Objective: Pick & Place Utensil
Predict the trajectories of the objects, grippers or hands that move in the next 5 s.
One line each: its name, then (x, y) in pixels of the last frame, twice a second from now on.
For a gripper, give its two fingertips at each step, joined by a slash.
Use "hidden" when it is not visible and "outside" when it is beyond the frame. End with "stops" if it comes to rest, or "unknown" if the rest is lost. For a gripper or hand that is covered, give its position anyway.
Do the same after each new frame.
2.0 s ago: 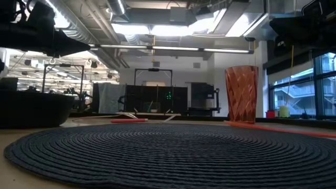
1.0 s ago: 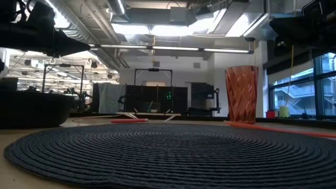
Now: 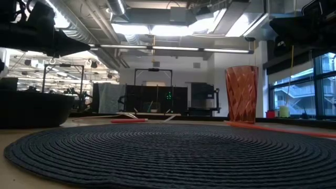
robot's left gripper: (91, 48)/(91, 48) (91, 48)/(91, 48) (91, 48)/(91, 48) (91, 48)/(91, 48) (91, 48)/(91, 48) (91, 48)/(91, 48) (91, 37)/(91, 37) stops
robot's right gripper: (277, 19)/(275, 21) (277, 19)/(275, 21) (277, 20)/(275, 21) (277, 19)/(275, 21) (277, 19)/(275, 21) (277, 19)/(275, 21) (276, 16)/(274, 18) (253, 7)/(253, 9) (239, 19)/(239, 20) (237, 22)/(237, 22) (250, 51)/(250, 52)

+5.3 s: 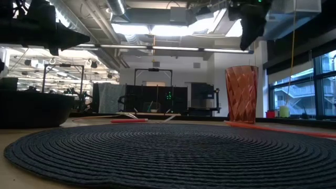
translucent red cup: (242, 93) (242, 93) (242, 93) (242, 93) (242, 93) (242, 93) (242, 93) (240, 89) (239, 70) (238, 52) (241, 63)
robot's right gripper: (243, 48)/(245, 51) (243, 60)/(248, 65) (240, 64)/(244, 69) (237, 70)/(240, 74) (238, 70)/(241, 74) (240, 80)/(243, 83) (241, 81)/(242, 82) (239, 78)/(239, 78) (234, 43)/(234, 44) (237, 34)/(237, 34) (242, 51)/(242, 51)

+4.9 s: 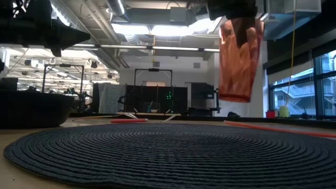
translucent red cup: (239, 58) (242, 76) (242, 84) stops
robot's right gripper: (241, 47)/(241, 47) (238, 60)/(238, 61) (241, 70)/(241, 70) (238, 67)/(238, 70) (241, 42)/(240, 49) (277, 11)/(277, 19) (304, 64)/(305, 72) (310, 87)/(312, 97) (335, 139)/(334, 140) outside outside

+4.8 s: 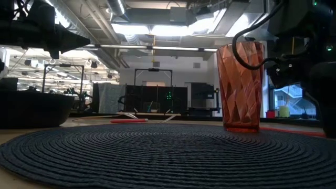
red straw: (284, 131) (290, 129) (292, 81) (272, 34) (242, 1) hidden hidden hidden (228, 17) (230, 27) (229, 29)
robot's right gripper: outside outside (333, 81)/(333, 81) (283, 39)/(283, 39) outside outside outside outside (229, 22)/(229, 22) (234, 35)/(234, 35) (233, 38)/(233, 39)

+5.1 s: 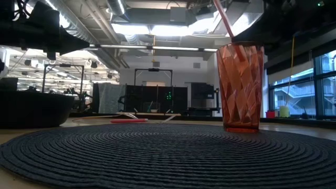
red straw: (228, 29) (215, 33) (222, 53) (233, 59) (233, 59) (232, 58) (230, 53) (230, 51) (228, 53) (235, 56) (255, 63)
robot's right gripper: (233, 37)/(233, 38) (232, 37)/(232, 40) (229, 27)/(229, 28) outside/(219, 16) outside/(218, 14) (209, 7)/(207, 20) (211, 14)/(211, 15) (223, 23)/(223, 23) (224, 26)/(225, 28) (222, 5)/(224, 13) outside

